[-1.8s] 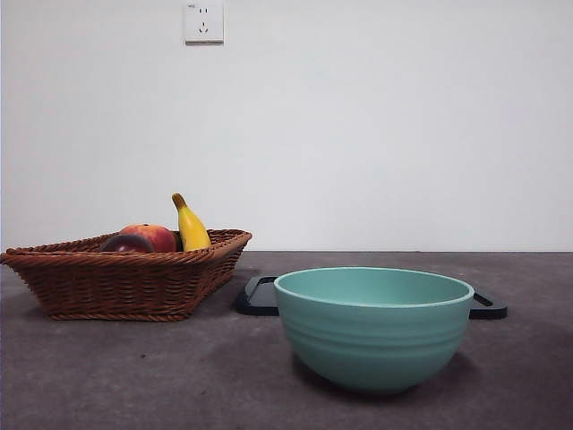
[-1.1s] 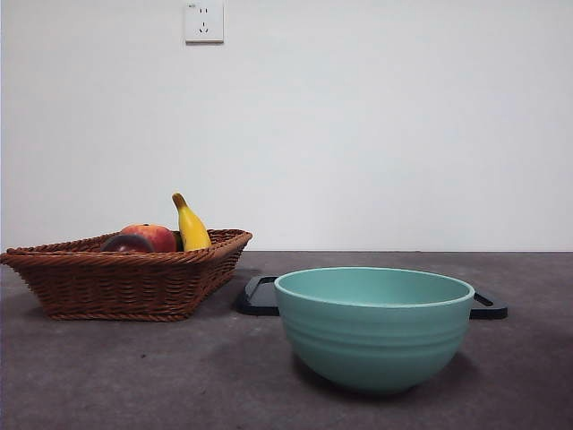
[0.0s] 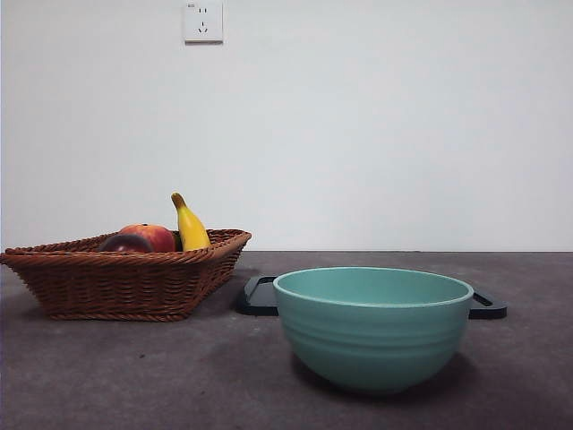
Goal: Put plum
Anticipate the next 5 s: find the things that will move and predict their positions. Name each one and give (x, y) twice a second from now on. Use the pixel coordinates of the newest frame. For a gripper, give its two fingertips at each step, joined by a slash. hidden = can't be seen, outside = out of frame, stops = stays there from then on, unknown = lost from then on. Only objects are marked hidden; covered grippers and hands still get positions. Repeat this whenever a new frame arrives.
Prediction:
dark red plum: (127, 262) (127, 262) (127, 262) (127, 262) (127, 262) (127, 262) (127, 262) (127, 262) (132, 246) (181, 158) (308, 133)
left gripper: outside outside outside outside outside (53, 146)/(122, 118) (91, 226)/(157, 219) (102, 257)/(160, 255) (111, 245)/(158, 247) (154, 155)/(208, 151) (272, 133)/(346, 124)

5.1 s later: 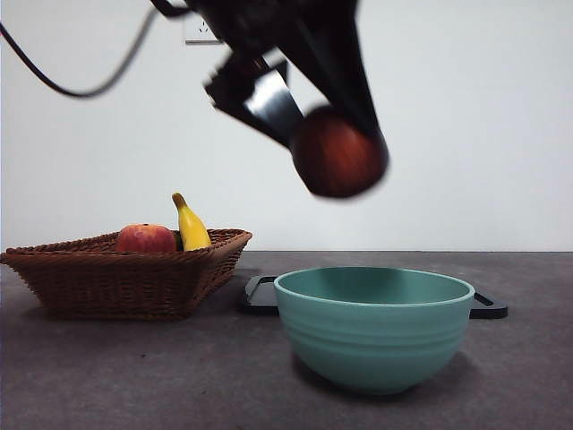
dark red plum: (338, 151) (361, 303) (374, 314) (374, 314) (374, 314) (374, 314) (374, 314) (374, 314) (374, 314) (351, 239) (347, 202)
teal bowl: (374, 329) (374, 329) (374, 329) (374, 329) (374, 329) (374, 329) (374, 329) (374, 329) (374, 329) (349, 249) (344, 210)
left gripper: (302, 151)/(381, 145) (335, 292)/(405, 313) (341, 300)/(414, 316) (335, 139)/(398, 121) outside (72, 68)/(70, 66) (68, 97)/(71, 93) stops
right gripper: outside outside outside outside outside outside outside (429, 234)/(483, 260) (413, 290)/(436, 295) (393, 227)/(407, 231) (387, 197)/(397, 200)

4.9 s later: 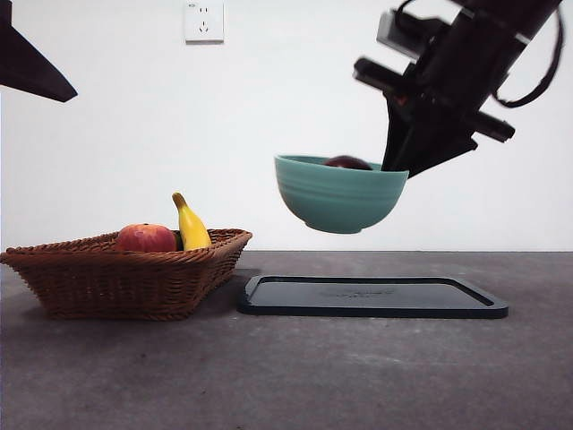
dark red plum: (345, 184) (352, 247) (352, 262) stops
teal bowl: (341, 193) (351, 255) (351, 269) stops
left gripper: (72, 99)/(75, 94) (70, 99)/(74, 95) (70, 99)/(73, 94) (70, 99)/(73, 94) (70, 99)/(73, 94) (70, 99)/(73, 94) (107, 77)/(111, 72) (209, 70)/(238, 44) (294, 150)/(343, 126) (323, 230)/(374, 222) (332, 256)/(384, 252)
right gripper: (386, 179)/(396, 183) (391, 241)/(400, 243) (386, 240)/(417, 245) (466, 87)/(482, 91) (532, 20)/(538, 23) (548, 21)/(556, 26) (548, 16)/(557, 21) (548, 16)/(557, 21) (549, 16)/(558, 21) (556, 20)/(565, 25) (560, 22)/(569, 28)

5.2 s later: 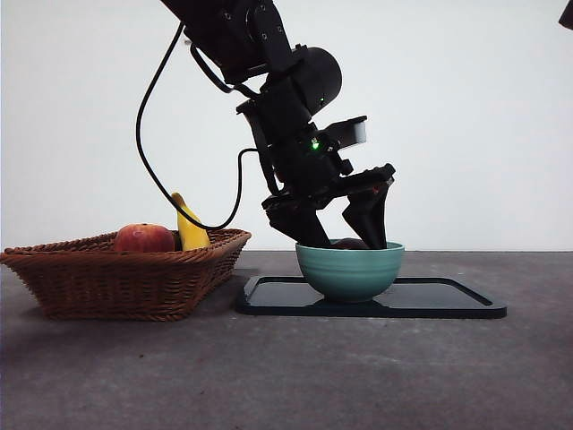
dark red plum: (352, 262) (350, 260) (331, 125) hidden (107, 64) (122, 203) (128, 258) (131, 262) stops
left gripper: (333, 259)/(384, 256) (331, 261)/(372, 261) (310, 123)/(356, 117) outside (79, 59)/(141, 64) (101, 195)/(154, 197) (112, 250)/(162, 254) (114, 230)/(163, 234) (98, 160)/(134, 157) (53, 79)/(66, 74) (36, 47)/(41, 42)
right gripper: (560, 22)/(569, 28) (560, 22)/(569, 28) (560, 22)/(569, 28) (560, 22)/(569, 28) (560, 22)/(569, 28) (560, 22)/(569, 28) (560, 22)/(569, 28) (560, 22)/(569, 28) (557, 21)/(566, 26) (549, 16)/(558, 21) (542, 16)/(566, 46)

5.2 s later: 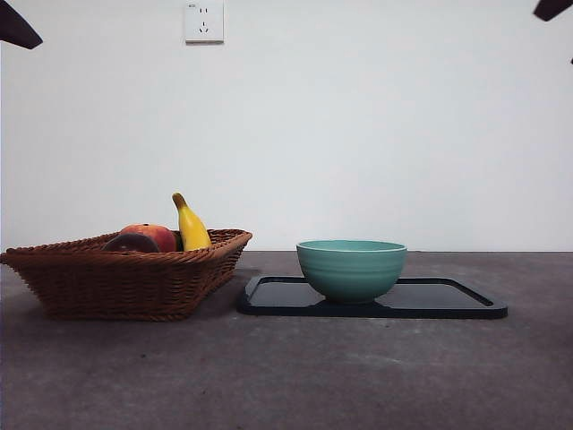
teal bowl: (352, 270) (352, 270) (352, 270) (353, 269) (362, 199) (370, 193) (375, 226) (371, 327) stops
left gripper: (37, 47)/(41, 41) (43, 38)/(48, 32) (47, 31)/(52, 26) (47, 31)/(52, 26) (47, 32)/(51, 27) (45, 33)/(49, 28) (43, 34)/(47, 29) (43, 34)/(47, 29) (43, 34)/(47, 29) (40, 36)/(45, 30) (32, 39)/(38, 34)
right gripper: (539, 17)/(571, 62) (443, 98)/(489, 123) (390, 205)/(431, 218) (389, 253)/(408, 259) (404, 185)/(413, 188) (416, 172)/(427, 176) (426, 197)/(439, 202) (418, 294)/(435, 297) (404, 213)/(446, 226) (443, 76)/(480, 97) (550, 39)/(560, 45)

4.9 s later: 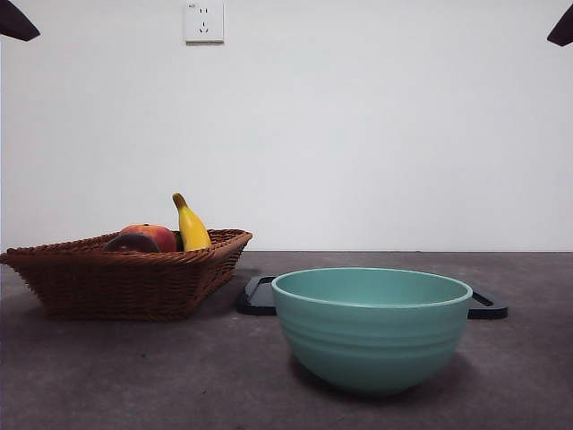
left gripper: (32, 39)/(38, 34) (32, 39)/(38, 33) (36, 12)/(41, 6) outside outside outside outside outside outside outside outside
right gripper: (550, 39)/(560, 45) (550, 39)/(559, 44) (538, 20)/(548, 27) (530, 9)/(541, 19) stops

